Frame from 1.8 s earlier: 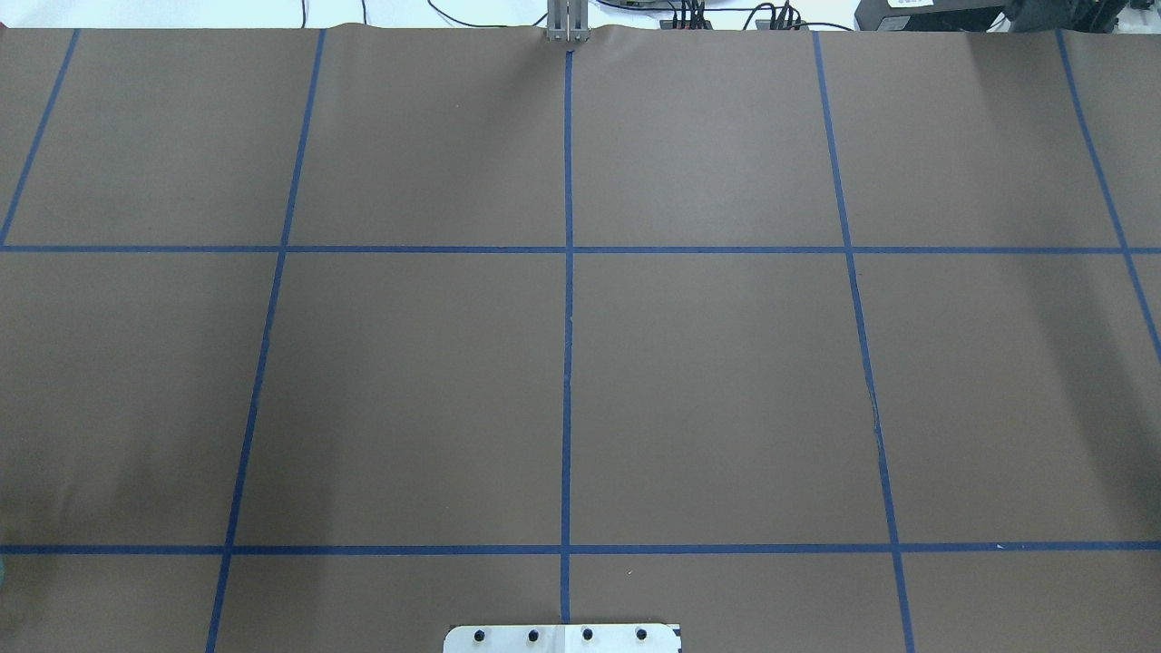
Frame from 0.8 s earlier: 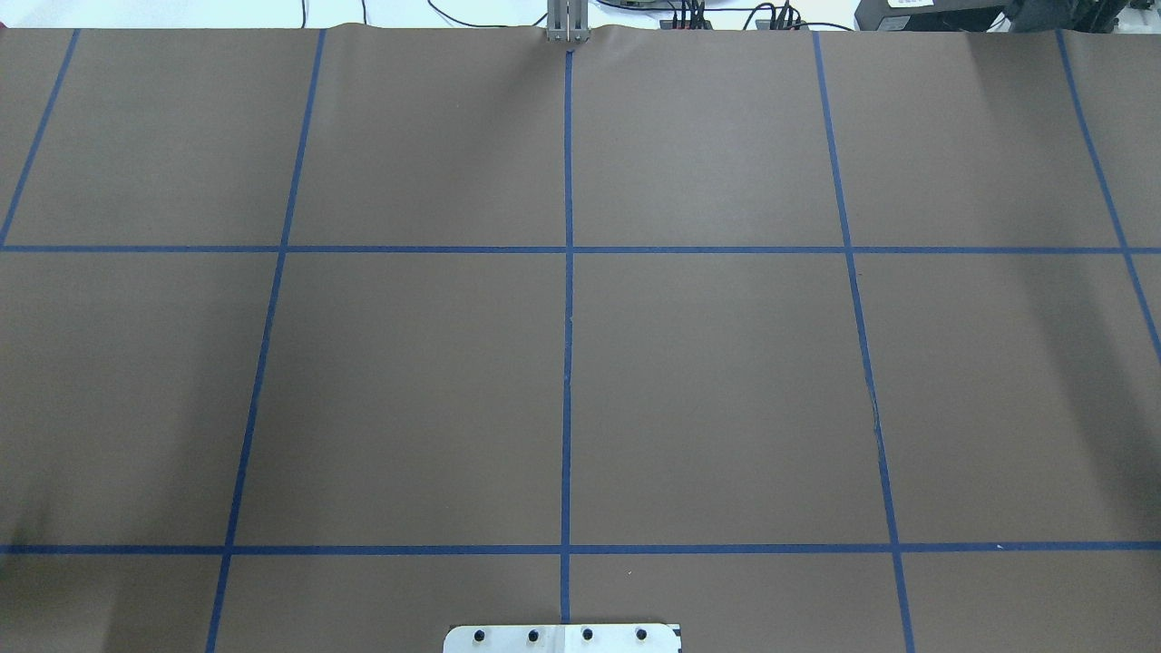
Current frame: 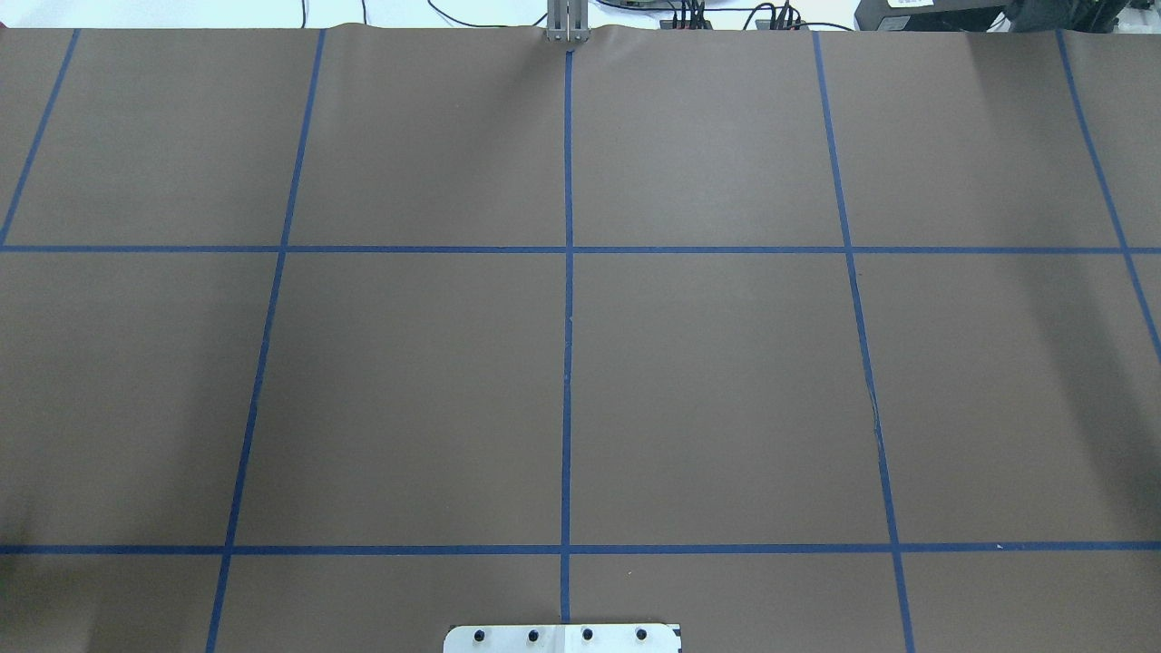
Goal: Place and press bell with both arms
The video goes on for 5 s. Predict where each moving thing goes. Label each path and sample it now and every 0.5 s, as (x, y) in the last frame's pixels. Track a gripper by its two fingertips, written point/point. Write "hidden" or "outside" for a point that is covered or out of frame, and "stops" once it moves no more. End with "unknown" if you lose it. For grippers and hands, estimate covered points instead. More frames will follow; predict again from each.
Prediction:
light blue bell: hidden hidden hidden hidden hidden hidden hidden hidden (229, 150) (405, 159) (523, 195)
robot's left gripper: outside outside outside outside outside outside outside outside/(71, 200) (217, 134)/(279, 137) (390, 159)/(443, 164) (505, 190)/(551, 196)

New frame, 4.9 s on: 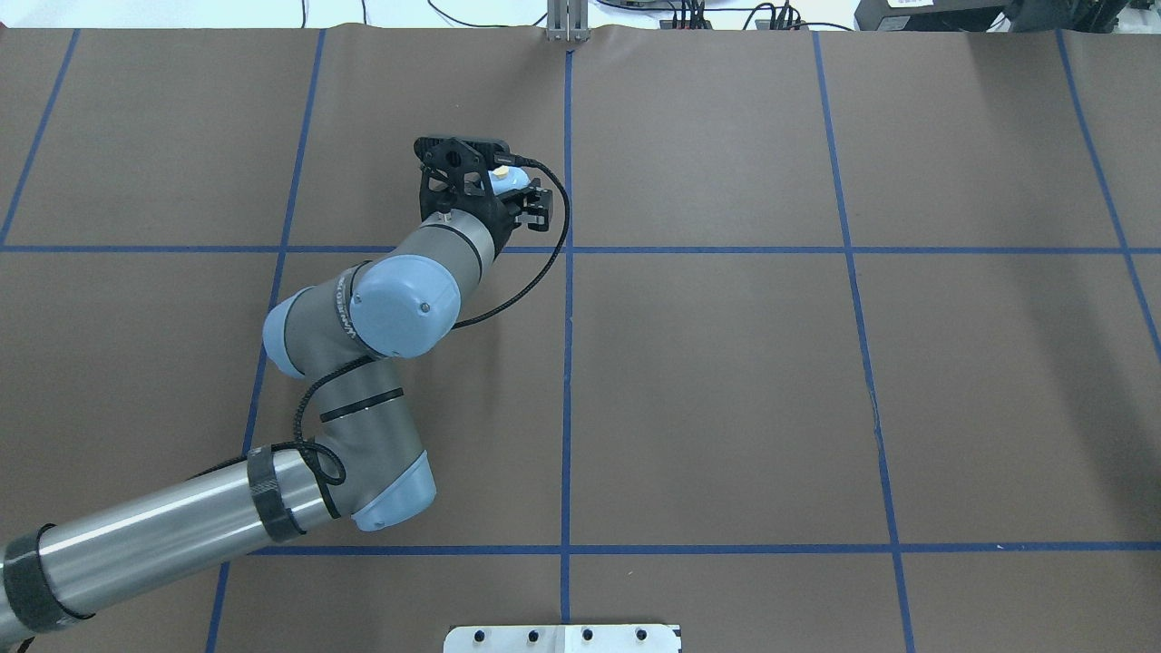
light blue bell: (508, 187) (571, 224) (574, 242) (574, 249) (574, 255) stops
robot's left gripper: (488, 182)/(536, 187) (551, 215)/(596, 221) (551, 229)/(594, 236) (548, 233)/(590, 241) (548, 237)/(590, 244) (554, 235)/(602, 243) (555, 223)/(616, 233) (524, 171)/(586, 185) (438, 128)/(499, 148) (316, 101)/(377, 125) (189, 103)/(251, 129)
robot's right gripper: outside outside outside outside outside outside outside outside (956, 163)/(1027, 161) (769, 179)/(807, 183) (683, 182)/(683, 182)

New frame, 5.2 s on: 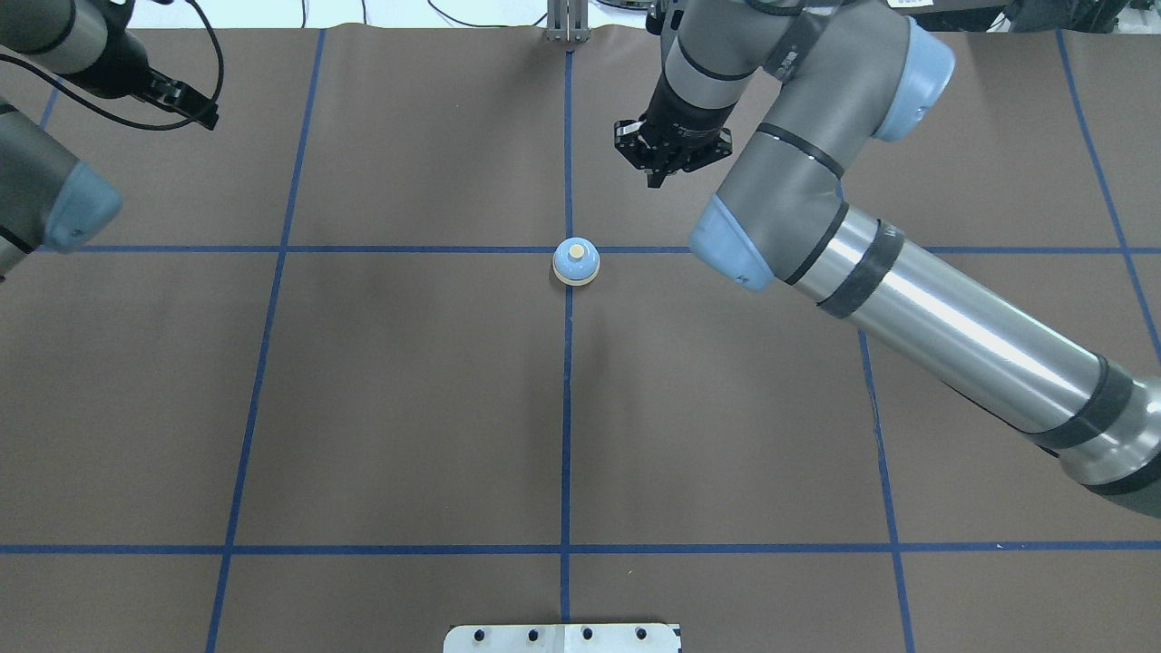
robot's left gripper: (152, 96)/(215, 124) (41, 96)/(107, 131) (22, 104)/(87, 140) (18, 109)/(83, 144) (18, 110)/(84, 146) (19, 110)/(84, 146) (19, 110)/(84, 146) (11, 107)/(77, 143) outside outside outside
robot's right gripper: (656, 182)/(656, 182) (592, 204)/(592, 204) (579, 230)/(579, 230) (573, 234)/(573, 234) (578, 240)/(578, 240) (581, 246)/(581, 246) (574, 237)/(574, 237) (575, 214)/(594, 214) (694, 189)/(763, 187) (911, 190)/(977, 182) (1112, 243)/outside

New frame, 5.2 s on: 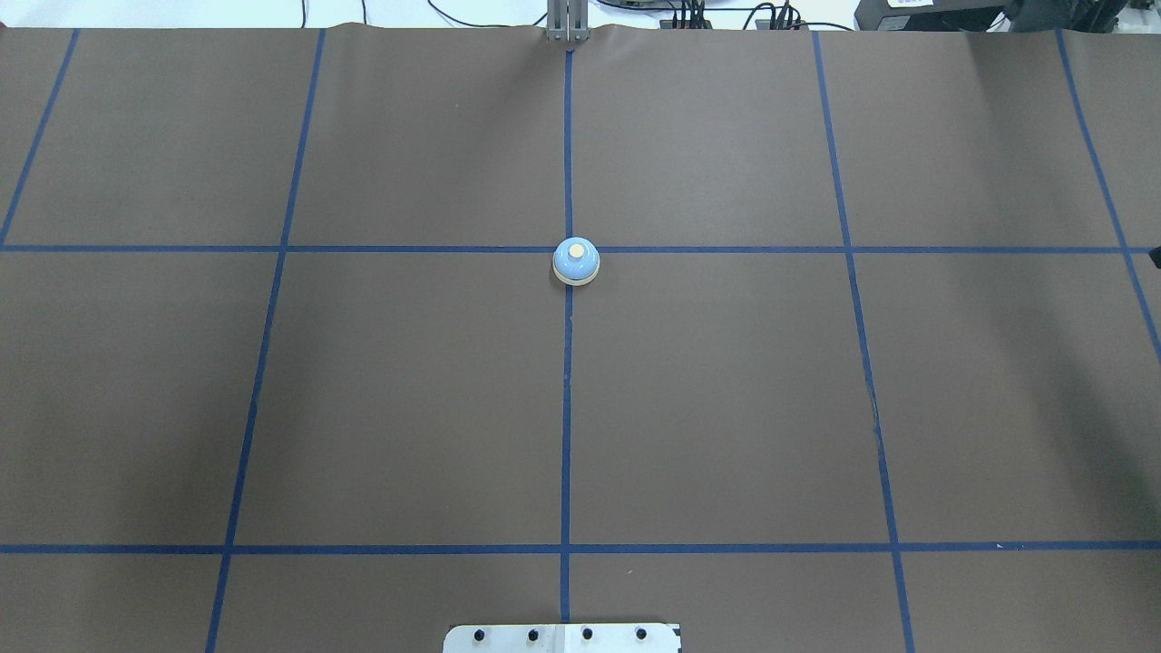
robot's right gripper: (1155, 263)/outside outside outside outside outside stops

